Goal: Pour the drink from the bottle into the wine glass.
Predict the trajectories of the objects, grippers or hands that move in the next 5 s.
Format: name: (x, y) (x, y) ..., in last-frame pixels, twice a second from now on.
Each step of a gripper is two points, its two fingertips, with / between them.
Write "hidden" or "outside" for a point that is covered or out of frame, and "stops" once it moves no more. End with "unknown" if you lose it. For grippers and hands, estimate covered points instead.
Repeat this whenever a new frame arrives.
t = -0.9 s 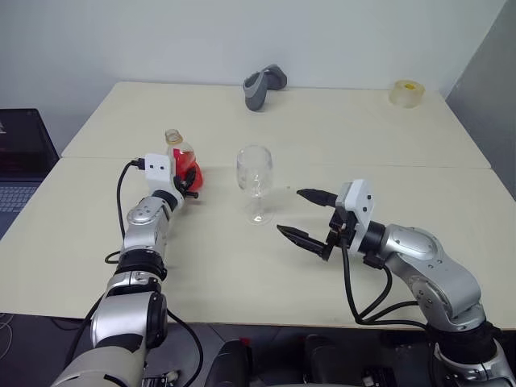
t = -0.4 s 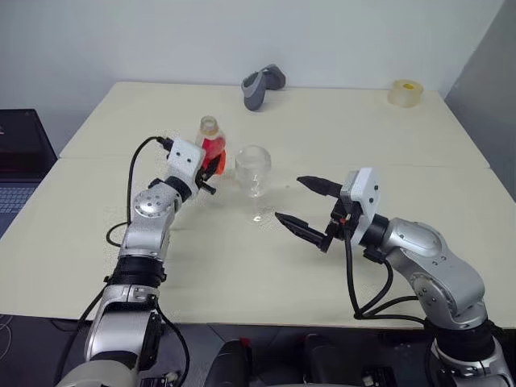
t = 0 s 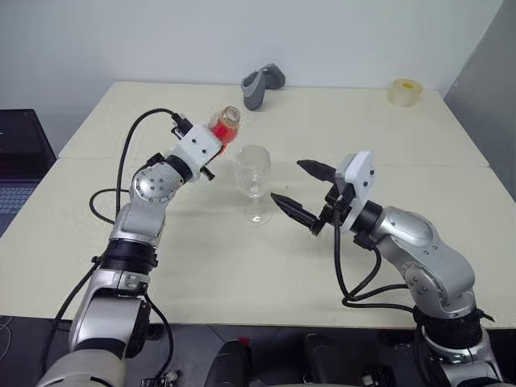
clear plastic bottle of red drink: (221, 132) (214, 122) (215, 119) (214, 115) (207, 112) (207, 110) (209, 111) (211, 112) (211, 114) (175, 127) (160, 173)
left gripper: (224, 146)/(203, 126) (211, 135)/(210, 110) (205, 132)/(213, 104) (202, 128)/(213, 99) (196, 123)/(206, 95) (196, 120)/(206, 91) (198, 122)/(208, 93) (201, 124)/(210, 95) (205, 127)/(210, 98) (184, 138)/(158, 131) (171, 174)/(145, 173)
right gripper: (297, 162)/(271, 193) (293, 161)/(267, 190) (293, 156)/(266, 186) (293, 156)/(266, 185) (293, 156)/(266, 185) (293, 156)/(265, 185) (291, 158)/(264, 188) (290, 159)/(263, 189) (289, 160)/(263, 190) (279, 184)/(260, 222) (273, 187)/(256, 224)

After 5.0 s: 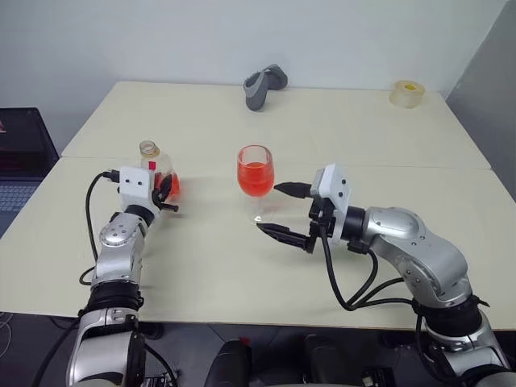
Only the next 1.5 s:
left gripper: (171, 174)/(145, 173) (176, 177)/(143, 175) (181, 185)/(138, 182) (179, 191)/(131, 187)

